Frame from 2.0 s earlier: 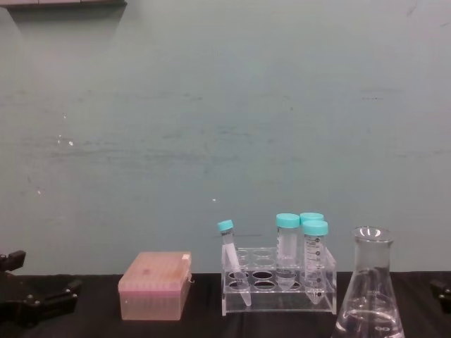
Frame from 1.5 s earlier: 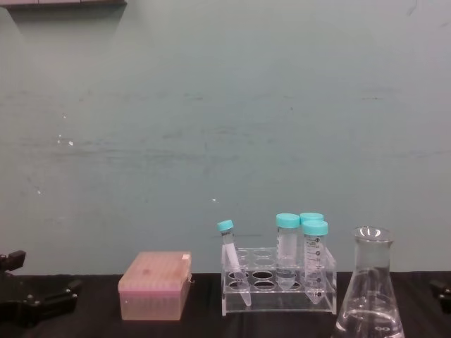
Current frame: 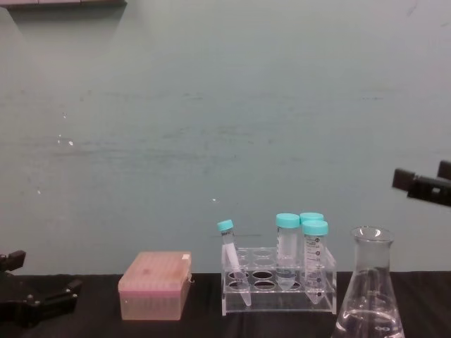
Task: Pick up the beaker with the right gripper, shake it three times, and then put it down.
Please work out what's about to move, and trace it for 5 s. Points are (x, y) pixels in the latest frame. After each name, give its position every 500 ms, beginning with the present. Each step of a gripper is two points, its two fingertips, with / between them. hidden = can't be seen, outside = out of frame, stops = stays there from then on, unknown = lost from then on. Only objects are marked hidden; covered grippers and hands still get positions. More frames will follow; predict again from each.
right gripper: (397, 178)/(442, 170) (375, 222)/(418, 210) (360, 239)/(403, 227) (345, 257)/(389, 244) (339, 260)/(384, 248) (335, 260)/(381, 248) (336, 263)/(383, 251) (334, 260)/(380, 248) (335, 259)/(378, 249) (343, 256)/(369, 250) (344, 256)/(369, 250)

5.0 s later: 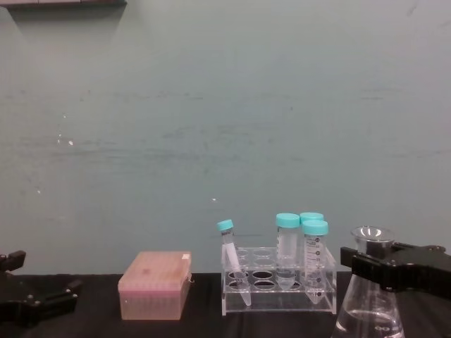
glass conical flask with clear liquid: (369, 301) (370, 294) (362, 258) (354, 223) (360, 226) (391, 224) (435, 212) (417, 234) (393, 247) (385, 250) (376, 254)
right gripper: (344, 256)/(369, 250) (347, 243)/(372, 237) (358, 200)/(379, 208) (368, 157)/(386, 179) (374, 158)/(392, 180) (382, 178)/(399, 180) (393, 203)/(406, 175) (380, 195)/(401, 175) (370, 191)/(394, 185) (367, 191)/(391, 189) (364, 191)/(388, 193)

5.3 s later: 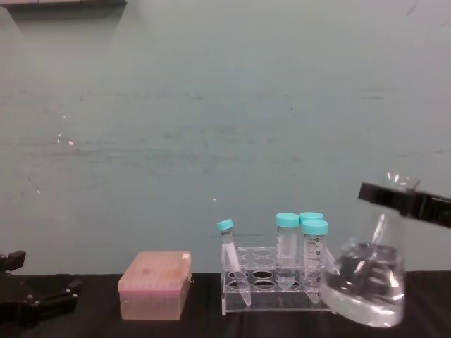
glass conical flask with clear liquid: (371, 256) (394, 252) (416, 248) (420, 247) (410, 248) (402, 255) (399, 262) (399, 262) (399, 261) (399, 261) (388, 251)
right gripper: (363, 191)/(386, 195) (372, 197)/(395, 190) (381, 203)/(403, 185) (384, 202)/(408, 184) (385, 195)/(409, 186) (381, 197)/(406, 193) (376, 204)/(402, 200) (376, 204)/(401, 200) (376, 204)/(401, 200) (376, 204)/(401, 200) (378, 193)/(400, 197)

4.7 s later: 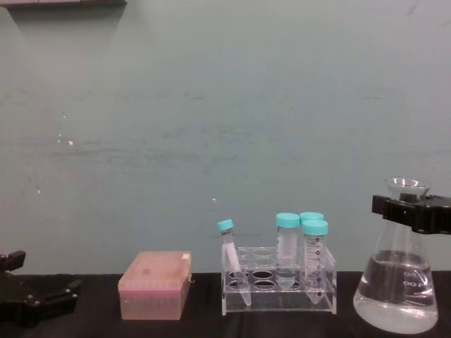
glass conical flask with clear liquid: (399, 261) (381, 244) (363, 228) (379, 236) (440, 229) (434, 231) (408, 254) (406, 257) (403, 261) (399, 266) (390, 273)
right gripper: (376, 204)/(401, 200) (379, 185)/(399, 195) (383, 166)/(397, 189) (382, 171)/(401, 184) (398, 202)/(417, 176) (399, 204)/(418, 181) (386, 196)/(412, 187) (383, 200)/(408, 191) (379, 204)/(404, 195) (376, 210)/(401, 201) (368, 218)/(392, 211)

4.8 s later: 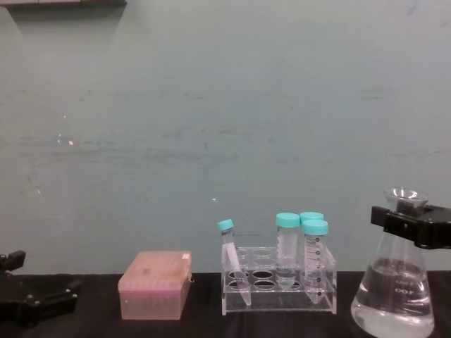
glass conical flask with clear liquid: (395, 270) (383, 277) (382, 292) (378, 293) (374, 295) (372, 296) (370, 297) stops
right gripper: (374, 215)/(398, 208) (359, 223)/(383, 215) (359, 238)/(383, 230) (356, 240)/(379, 233) (352, 243)/(376, 235) (350, 245)/(373, 237) (347, 247)/(371, 239) (345, 249)/(369, 242) (346, 251)/(369, 244) (346, 251)/(369, 244) (341, 252)/(373, 244)

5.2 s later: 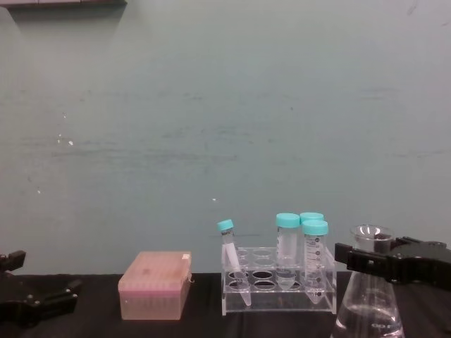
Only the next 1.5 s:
right gripper: (338, 252)/(376, 245) (338, 248)/(381, 237) (365, 169)/(412, 161) (447, 225)/(450, 211)

